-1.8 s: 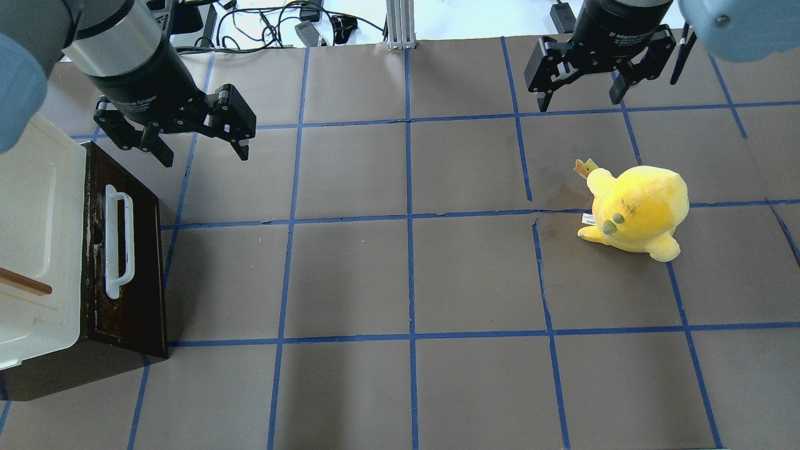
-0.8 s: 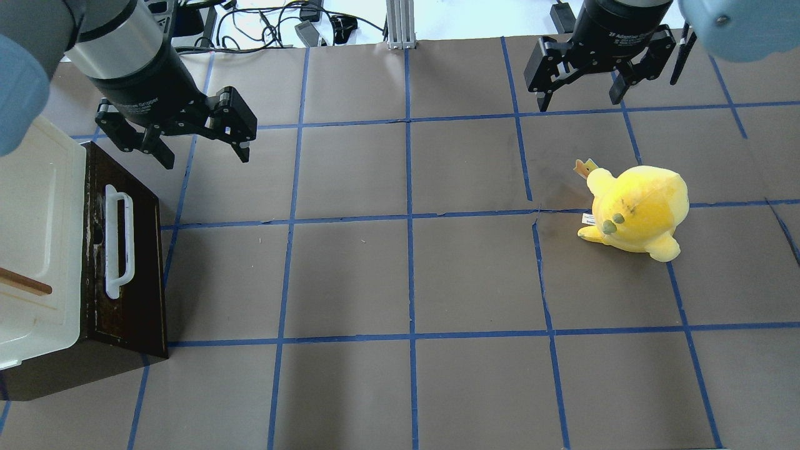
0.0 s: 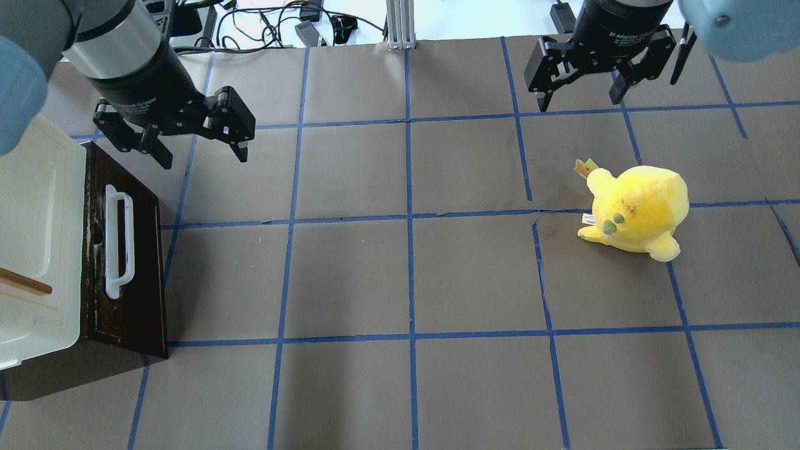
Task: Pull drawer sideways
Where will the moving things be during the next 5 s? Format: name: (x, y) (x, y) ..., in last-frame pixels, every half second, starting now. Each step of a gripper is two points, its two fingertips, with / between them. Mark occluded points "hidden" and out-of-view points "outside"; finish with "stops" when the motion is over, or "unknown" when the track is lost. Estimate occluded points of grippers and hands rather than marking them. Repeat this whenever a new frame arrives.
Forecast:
robot's left gripper: (175, 165)/(243, 157) (175, 165)/(243, 158) (177, 170)/(243, 163) (186, 176)/(247, 169) (176, 182)/(233, 184) (168, 214)/(221, 220) (147, 222)/(200, 235) (116, 221)/(168, 241) (101, 198)/(145, 227) (102, 207)/(145, 232) (93, 216)/(135, 239)

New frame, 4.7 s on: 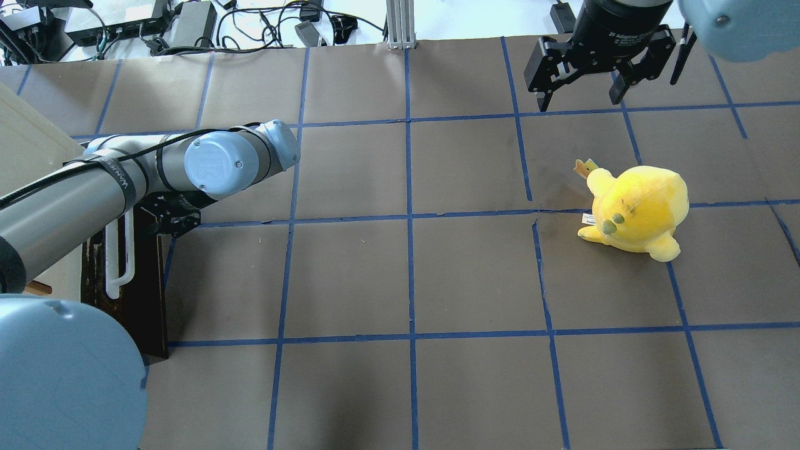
robot's left gripper: (96, 211)/(140, 235) (93, 217)/(134, 239) (102, 212)/(139, 234) (109, 215)/(145, 236) (110, 223)/(140, 240) (111, 228)/(132, 240) stops

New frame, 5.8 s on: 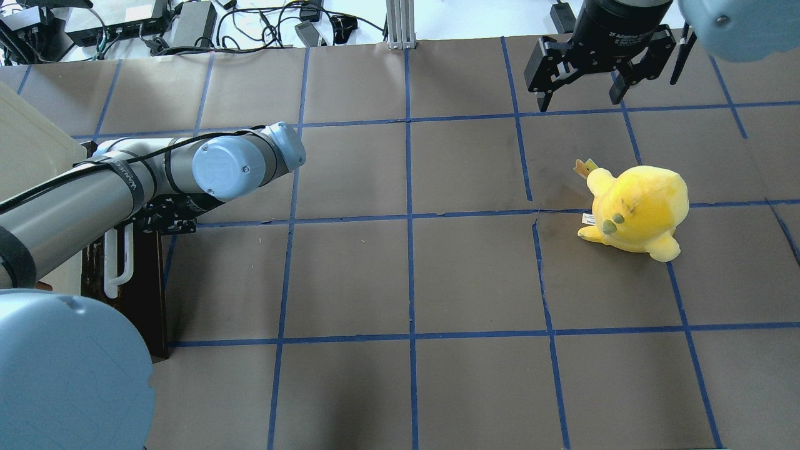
dark wooden drawer with white handle: (95, 248) (96, 246) (98, 245) (106, 243) (109, 241) (110, 241) stops
robot's left gripper: (117, 227)/(127, 233) (118, 225)/(128, 231) (121, 224)/(131, 230) (135, 218)/(145, 224) (140, 216)/(149, 222) (141, 216)/(150, 222) (142, 214)/(152, 220) (146, 213)/(155, 219) (148, 211)/(157, 218) stops

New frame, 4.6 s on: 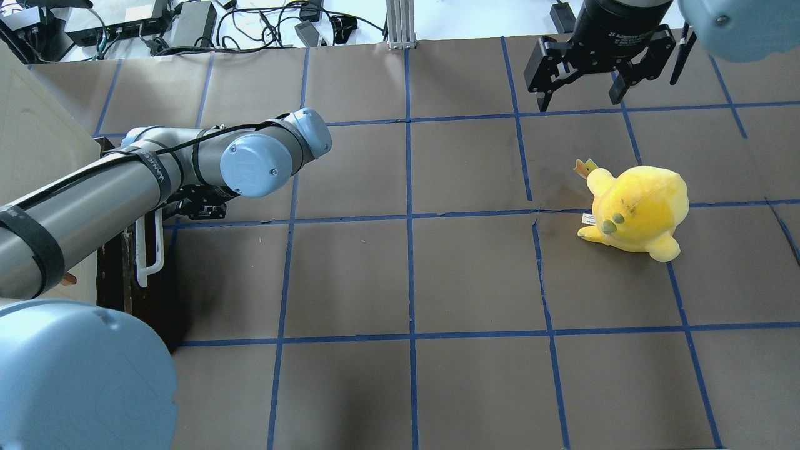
dark wooden drawer with white handle: (115, 239) (115, 239) (117, 239) (118, 239) (120, 239) (123, 238) (127, 238) (130, 237) (135, 236) (138, 235) (145, 234)
robot's left gripper: (151, 210)/(161, 216) (152, 209)/(162, 216) (154, 208)/(164, 214) (156, 208)/(166, 214) (159, 209)/(169, 216) (164, 208)/(173, 215) (169, 208)/(178, 214) (176, 208)/(185, 214) (183, 204)/(192, 210) (188, 202)/(197, 208) (196, 199)/(205, 205)

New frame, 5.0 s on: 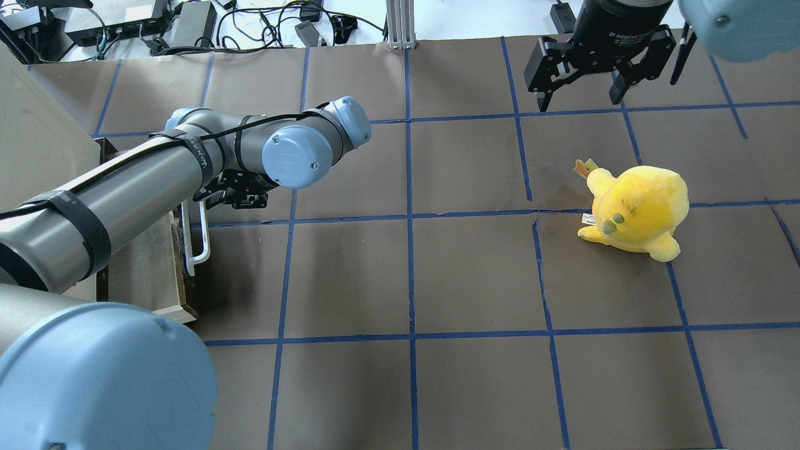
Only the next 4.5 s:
robot's left gripper: (196, 199)/(205, 204) (198, 198)/(207, 204) (188, 186)/(211, 203) (178, 149)/(225, 180) (178, 137)/(238, 156) (171, 123)/(239, 135) (166, 122)/(234, 127) (168, 130)/(235, 130) (171, 145)/(238, 145) (168, 147)/(236, 147)

